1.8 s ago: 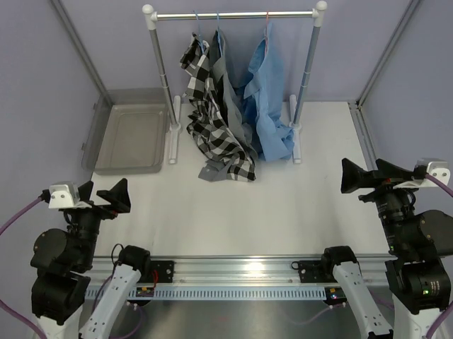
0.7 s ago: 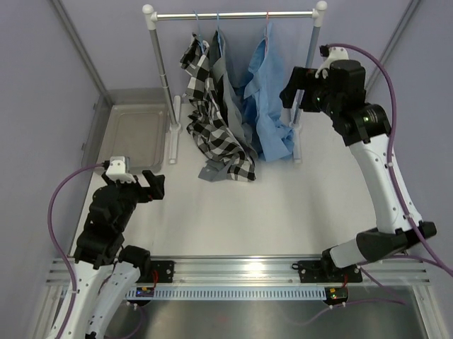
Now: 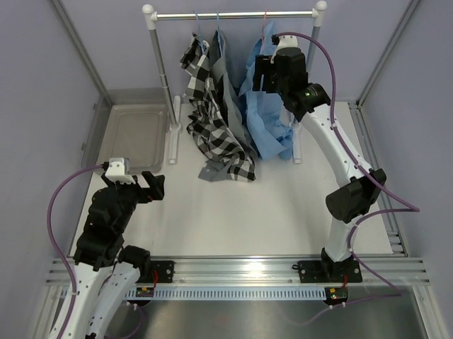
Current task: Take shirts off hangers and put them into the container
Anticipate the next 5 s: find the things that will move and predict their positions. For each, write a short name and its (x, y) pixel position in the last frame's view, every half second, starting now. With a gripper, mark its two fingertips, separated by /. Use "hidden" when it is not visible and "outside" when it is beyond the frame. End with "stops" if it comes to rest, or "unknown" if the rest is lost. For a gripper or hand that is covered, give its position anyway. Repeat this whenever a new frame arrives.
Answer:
light blue shirt: (267, 101) (268, 101) (268, 102) (268, 98) (277, 109) (307, 138) (295, 168) (263, 198) (254, 212) stops
pink wire hanger: (263, 51) (264, 51) (266, 50) (272, 47) (292, 60) (332, 89) (302, 119) (237, 157) (215, 174) (214, 171) (214, 169)
robot's left gripper: (137, 176)/(164, 175) (137, 176)/(164, 175) (138, 176)/(164, 176) (138, 176)/(164, 176) (139, 177)/(165, 176) (141, 177)/(167, 177) (135, 163)/(162, 163) (126, 148)/(155, 153) (174, 143)/(197, 150) (198, 144)/(219, 149) (203, 143)/(204, 143)
robot's right gripper: (255, 79)/(275, 78) (245, 76)/(266, 75) (260, 78)/(273, 79) (270, 81)/(271, 81) (294, 72)/(296, 72) (321, 125)/(322, 125) (347, 142)/(349, 141) (252, 167)/(253, 166) (230, 178)/(231, 177) stops

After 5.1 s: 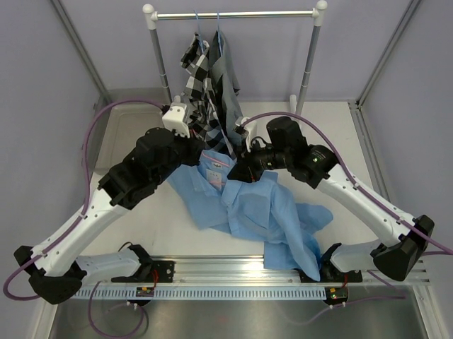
light blue shirt: (253, 210) (257, 210) (258, 209) (258, 208) (258, 207) (260, 208) (258, 208) (257, 207) (258, 205) (262, 202) (259, 201)
robot's left gripper: (204, 143)/(204, 143) (210, 142)/(211, 142) (218, 140)/(219, 140) (216, 140)/(216, 140) (213, 140)/(213, 140) (206, 145)/(207, 145) (199, 145)/(200, 145) (210, 138)/(211, 138) (206, 139)/(207, 140) (200, 149)/(201, 149) (193, 150)/(194, 150)
robot's right gripper: (228, 176)/(230, 174) (251, 165)/(271, 154) (249, 173)/(269, 171) (245, 172)/(252, 171) (250, 169)/(250, 169) (286, 158)/(286, 158) (286, 159)/(294, 159) (249, 176)/(267, 168) (262, 169)/(262, 169) (287, 157)/(287, 157) (282, 164)/(282, 164)

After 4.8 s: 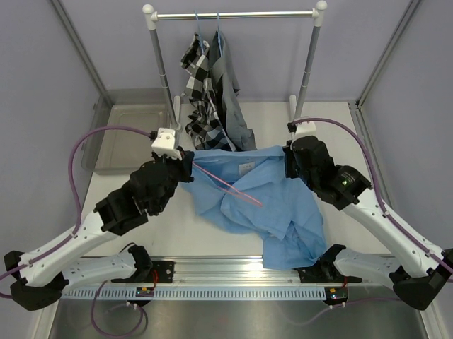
light blue shirt: (262, 200) (254, 205) (247, 208) stops
pink wire hanger: (209, 177) (209, 167) (205, 158) (214, 168) (221, 172) (222, 172) (228, 168) (255, 149) (295, 111) (297, 76) (290, 57)
robot's left gripper: (192, 152)/(192, 152) (222, 145)/(222, 146) (183, 135)/(183, 135) (205, 147)/(205, 147) (208, 142)/(209, 142) (209, 142)/(209, 142) (195, 142)/(220, 149) (186, 153)/(213, 162) (164, 155)/(189, 157) (156, 171)/(181, 172) (156, 173)/(181, 175)
robot's right gripper: (288, 159)/(288, 159) (264, 188)/(264, 188) (263, 187)/(280, 179) (275, 177)/(293, 162) (243, 189)/(255, 175) (241, 185)/(243, 183) (248, 187)/(248, 187) (276, 184)/(276, 184) (318, 147)/(318, 147) (292, 117)/(292, 117) (298, 80)/(298, 80)

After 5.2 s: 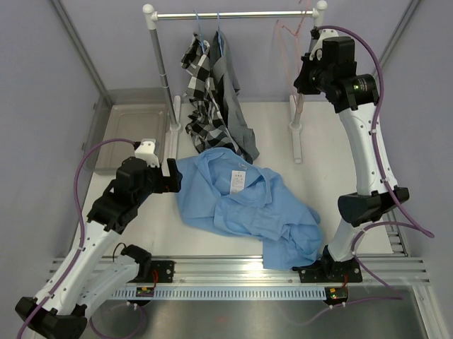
light blue shirt: (247, 208) (247, 208) (247, 208) (247, 208) (238, 207) (229, 206) (202, 185) (153, 140) (139, 133) (150, 156) (146, 154)
robot's left gripper: (156, 174)/(181, 175) (156, 174)/(182, 175) (180, 180)/(204, 185) (206, 194)/(230, 198) (217, 203)/(227, 204) (208, 208)/(209, 208) (166, 155)/(166, 155) (111, 75)/(111, 74) (102, 78)/(102, 78) (122, 129)/(137, 123) (145, 118)/(172, 109)
robot's right gripper: (297, 84)/(297, 84) (293, 93)/(297, 93) (297, 107)/(324, 108) (307, 146)/(333, 144) (306, 153)/(331, 151) (306, 153)/(331, 151) (303, 154)/(328, 150) (296, 156)/(319, 152) (291, 162)/(313, 156) stops

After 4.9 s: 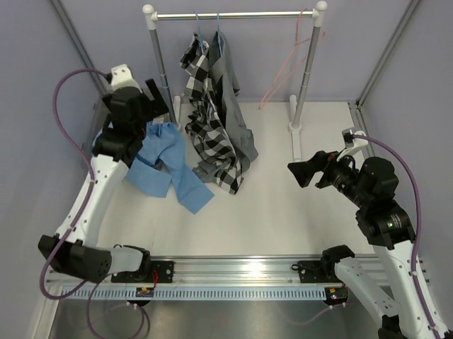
light blue shirt: (147, 154) (144, 152) (142, 151) (136, 148) (132, 144) stops
robot's left gripper: (131, 108)/(158, 98) (167, 176)/(191, 172) (173, 184)/(177, 183) (152, 155)/(152, 155) (109, 106)/(110, 106) (127, 137)/(133, 135) (105, 111)/(129, 99) (133, 171)/(157, 161) (148, 184)/(170, 174) (152, 180)/(172, 169) (147, 181)/(165, 169)
robot's right gripper: (290, 164)/(311, 159) (291, 166)/(312, 160) (290, 169)/(311, 162) (289, 169)/(310, 163) (288, 169)/(309, 163) (287, 168)/(309, 162) (287, 169)/(309, 163) (286, 173)/(307, 165) (285, 174)/(306, 165) (283, 177)/(303, 167) (281, 181)/(301, 169)

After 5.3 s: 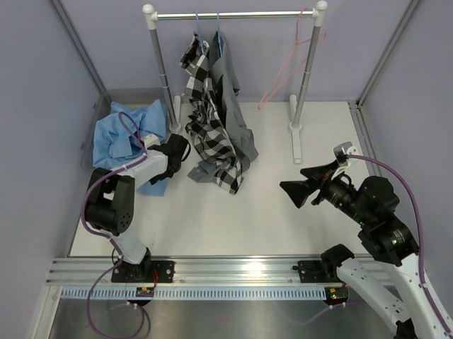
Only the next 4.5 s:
grey shirt: (228, 114) (228, 114) (228, 114) (228, 114) (228, 114) (228, 114) (228, 114) (228, 114) (230, 113) (235, 109)
blue wire hanger: (220, 51) (220, 51) (220, 51) (220, 51) (220, 51) (220, 51) (220, 51) (222, 51) (226, 51) (236, 48)
robot's left gripper: (149, 179)/(160, 173) (149, 180)/(149, 179) (134, 140)/(134, 140) (136, 119)/(136, 119) (123, 133)/(129, 130) (96, 103)/(120, 88) (121, 166)/(146, 158) stops
robot's right gripper: (281, 182)/(300, 169) (280, 181)/(299, 169) (280, 181)/(299, 169) (279, 179)/(299, 169) (280, 175)/(302, 167) (273, 142)/(297, 134) (232, 85)/(257, 79) (223, 88)/(244, 83) (234, 83)/(236, 83) (242, 77)/(243, 77)

